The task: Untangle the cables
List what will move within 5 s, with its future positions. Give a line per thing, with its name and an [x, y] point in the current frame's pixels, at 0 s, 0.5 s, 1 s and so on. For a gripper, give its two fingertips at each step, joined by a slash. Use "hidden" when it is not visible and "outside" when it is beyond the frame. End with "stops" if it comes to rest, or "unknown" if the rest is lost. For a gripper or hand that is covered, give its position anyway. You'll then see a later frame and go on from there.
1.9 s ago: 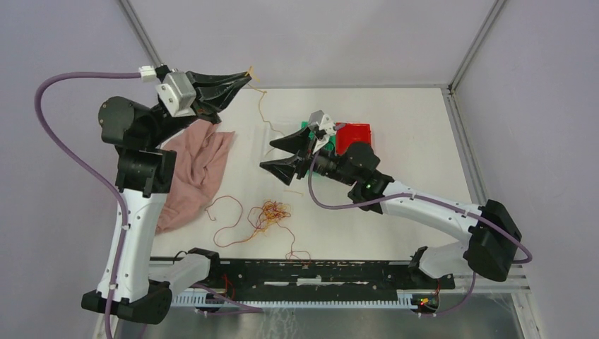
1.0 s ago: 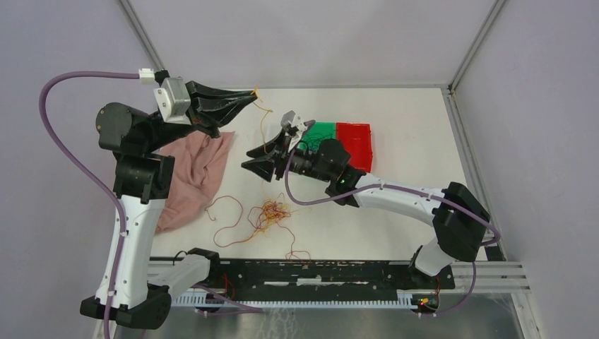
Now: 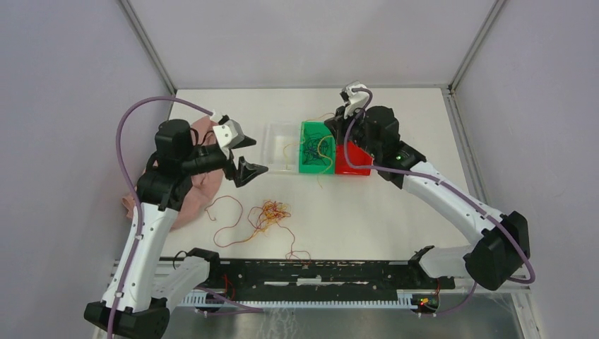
yellow cable: [324, 146] [349, 140] [358, 140] [358, 145] [356, 148] stops
robot's left gripper: [257, 142]/[268, 167] [251, 149]/[262, 179] [251, 150]/[262, 180] [254, 153]/[261, 173] [254, 153]/[260, 170] stops
robot's right gripper: [326, 121]/[326, 121] [361, 120]/[361, 120] [377, 117]/[377, 117] [389, 135]/[389, 135] [396, 141]/[396, 141] [373, 136]/[373, 136] [358, 138]/[362, 138] [347, 124]/[361, 122] [351, 134]/[360, 134] [361, 128]/[370, 128] [364, 141]/[373, 140]

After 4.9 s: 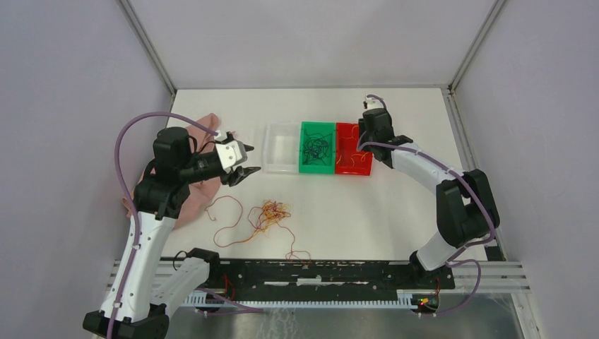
red cable: [240, 221] [240, 221] [240, 221] [240, 221] [240, 221] [240, 221] [240, 221] [244, 204] [248, 190] [247, 195] [251, 189]
tangle of yellow and red cables: [272, 218] [272, 218] [272, 218] [272, 218] [272, 218] [272, 218] [272, 218] [271, 193] [269, 173] [266, 180] [274, 171]
robot's left gripper: [254, 149]/[261, 167] [254, 148]/[261, 166] [254, 148]/[261, 166] [253, 146]/[260, 164] [253, 149]/[263, 178] [253, 191]/[258, 208] [250, 211]/[252, 220] [254, 197]/[254, 197] [255, 163]/[255, 163] [259, 169]/[259, 169] [260, 176]/[260, 176]
robot's right gripper: [363, 141]/[372, 140] [368, 146]/[373, 146] [368, 143]/[368, 143] [352, 147]/[352, 147] [345, 142]/[357, 140] [324, 160]/[336, 155] [325, 152]/[335, 148] [311, 156]/[320, 153] [273, 170]/[280, 162] [256, 177]/[265, 166] [266, 160]/[277, 151]

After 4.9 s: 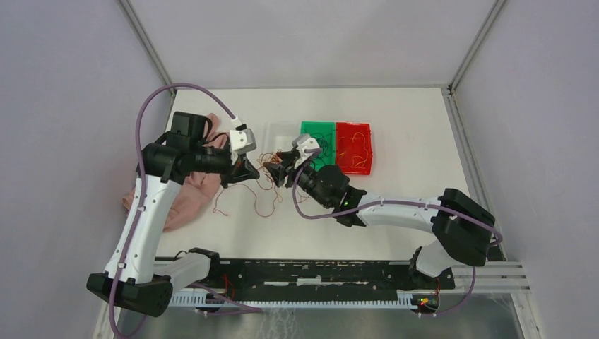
red cable: [251, 188] [250, 191] [259, 184] [253, 152] [236, 135] [219, 117] [215, 105] [237, 104] [254, 102] [257, 109] [260, 122]
tangle of yellow and red cables: [273, 169] [276, 178] [290, 217] [286, 217] [289, 217] [293, 217] [304, 210] [312, 201] [295, 206] stops
robot's left gripper: [260, 175]/[260, 175] [264, 170]/[264, 170] [260, 135]/[260, 135] [229, 65]/[229, 65] outside outside outside outside [225, 34]/[225, 34] [218, 32]/[218, 32] [218, 35]/[218, 35]
robot's right gripper: [265, 161]/[276, 152] [258, 163]/[277, 152] [276, 185]/[295, 176] [277, 186]/[295, 178] [280, 187]/[300, 180] [286, 184]/[306, 178] [306, 176]/[327, 173] [309, 167]/[333, 156] [298, 177]/[317, 161] [274, 197]/[283, 179] [274, 201]/[274, 201]

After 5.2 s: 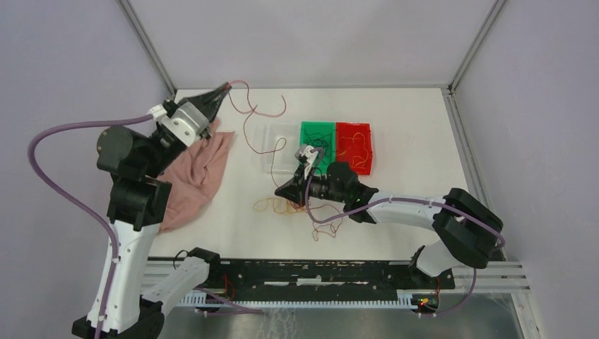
red cable: [261, 128] [282, 158] [280, 157] [283, 160] [287, 155] [284, 143] [281, 131] [273, 111] [268, 100] [283, 118] [287, 114]
tangle of yellow and red cables: [297, 208] [296, 211] [293, 210] [292, 210] [287, 209] [281, 202] [273, 206] [265, 212] stops
robot's left gripper: [231, 83]/[231, 83] [266, 168]/[267, 171] [273, 168]/[278, 179] [278, 171]/[278, 171] [275, 157]/[275, 157] [272, 139]/[272, 139] [269, 128]/[269, 128] [253, 87]/[253, 87] [244, 71]/[244, 71] [269, 101]/[269, 101] [276, 100]/[276, 100]
robot's right gripper: [275, 191]/[275, 191] [273, 161]/[273, 161] [260, 158]/[260, 158] [254, 158]/[256, 155] [294, 167]/[304, 153] [281, 193]/[287, 176] [260, 184]/[264, 177] [268, 201]/[273, 196] [278, 192]/[289, 183] [301, 155]/[314, 149] [317, 152]/[331, 148]

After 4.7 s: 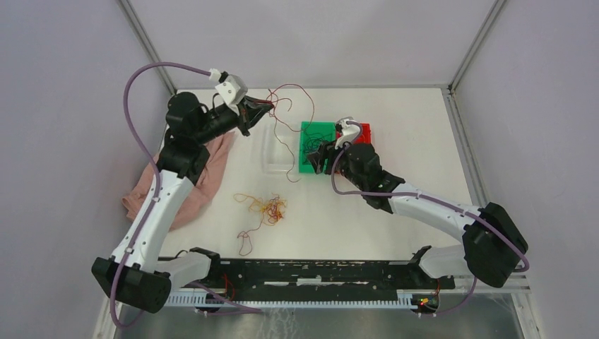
red cable: [287, 118] [287, 113] [287, 118] [286, 148] stops
robot's left gripper: [273, 103]/[273, 103] [276, 100]/[276, 100] [275, 91]/[275, 91] [278, 135]/[278, 135] [267, 140]/[267, 140] [258, 137]/[258, 137] [264, 139]/[264, 139] [288, 140]/[288, 140] [278, 136]/[286, 147] [279, 116]/[290, 132] [263, 106]/[276, 119]
robot's right gripper: [308, 154]/[322, 150] [318, 151]/[332, 147] [319, 152]/[332, 150] [323, 149]/[335, 147] [308, 147]/[319, 145] [292, 144]/[301, 143] [293, 144]/[302, 144] [315, 142]/[324, 142] [321, 140]/[329, 140] [322, 139]/[331, 139] [292, 142]/[299, 140]

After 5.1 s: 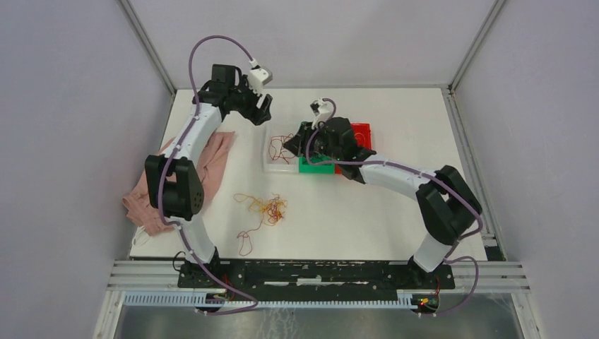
tangle of yellow and red cables: [265, 213] [265, 213] [265, 213] [265, 213] [265, 213] [265, 213] [265, 212] [267, 209] [261, 201] [253, 195] [250, 193]
robot's left gripper: [256, 105]/[270, 117] [236, 95]/[252, 107] [238, 115]/[251, 129] [238, 161]/[245, 176] [228, 157]/[237, 172] [230, 155]/[238, 171] [230, 157]/[238, 172] [230, 158]/[238, 173] [239, 172]/[242, 189] [248, 168]/[250, 184] [251, 169]/[252, 176]
robot's right gripper: [285, 144]/[290, 143] [278, 149]/[279, 149] [276, 155]/[277, 155] [272, 148]/[282, 143] [259, 204]/[266, 198] [258, 203]/[263, 198] [254, 199]/[258, 195] [258, 201]/[258, 201] [254, 178]/[254, 178] [248, 174]/[248, 174] [248, 175]/[248, 175]

